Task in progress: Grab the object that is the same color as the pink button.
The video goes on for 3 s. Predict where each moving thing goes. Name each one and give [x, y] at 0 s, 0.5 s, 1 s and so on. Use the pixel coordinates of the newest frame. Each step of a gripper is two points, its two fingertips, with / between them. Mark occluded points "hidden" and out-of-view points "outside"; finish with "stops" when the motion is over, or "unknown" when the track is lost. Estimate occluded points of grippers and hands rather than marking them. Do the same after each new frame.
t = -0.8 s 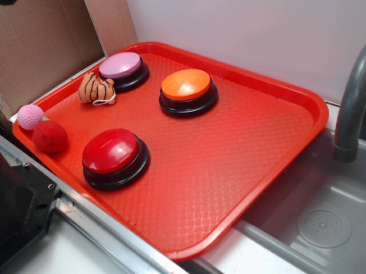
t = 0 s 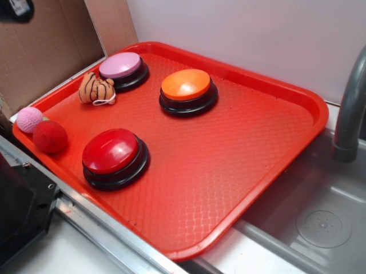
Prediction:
pink knitted ball: [30, 120] [30, 120] [31, 119] [33, 119] [34, 120] [38, 98] [41, 85]
robot's right gripper: outside/[25, 21] outside/[38, 70] outside/[43, 91] [2, 114]/[44, 109] [16, 121]/[44, 117] [20, 107]/[44, 105] [56, 59]/[79, 57]

